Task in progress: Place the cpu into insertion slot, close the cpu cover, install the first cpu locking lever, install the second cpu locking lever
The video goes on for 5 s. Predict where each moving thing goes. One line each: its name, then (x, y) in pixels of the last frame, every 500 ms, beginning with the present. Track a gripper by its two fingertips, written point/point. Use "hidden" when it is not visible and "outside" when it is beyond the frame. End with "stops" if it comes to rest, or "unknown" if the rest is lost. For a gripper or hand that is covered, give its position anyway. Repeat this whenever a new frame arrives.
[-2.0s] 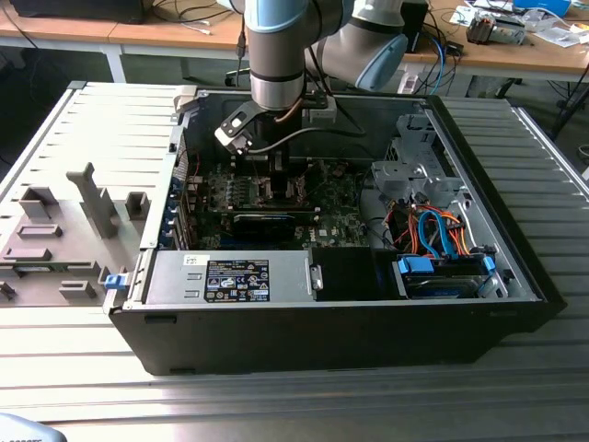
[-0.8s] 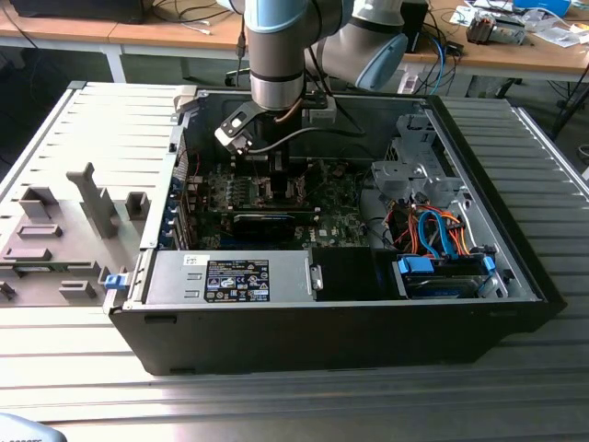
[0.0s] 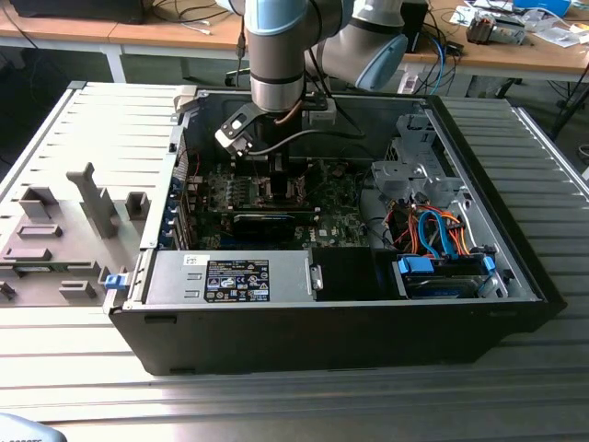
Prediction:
gripper: (280, 203)/(279, 185) (280, 202)/(279, 183) (280, 202)/(279, 183) (280, 203)/(279, 184) (280, 199)/(279, 180) stops

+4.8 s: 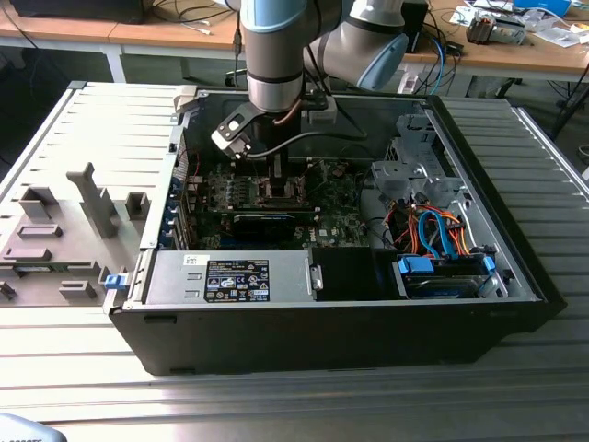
gripper: (279, 196)/(279, 196) (278, 196)/(278, 196) (278, 195)/(278, 195) (278, 196)/(278, 196) (287, 189)/(287, 189) (283, 183)/(283, 183) (284, 181)/(284, 181) (284, 181)/(284, 181) (284, 181)/(284, 180) (284, 180)/(284, 180) (284, 175)/(284, 175)

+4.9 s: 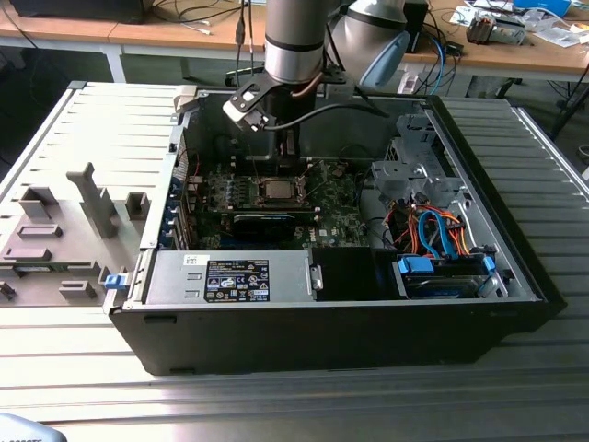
gripper: (284, 176)/(284, 176) (284, 173)/(284, 173) (284, 171)/(284, 171) (284, 167)/(284, 167) (285, 162)/(285, 161) (285, 158)/(285, 158) (285, 158)/(285, 158) (287, 158)/(286, 158) (289, 158)/(288, 158) (292, 158)/(292, 158) (295, 158)/(295, 158)

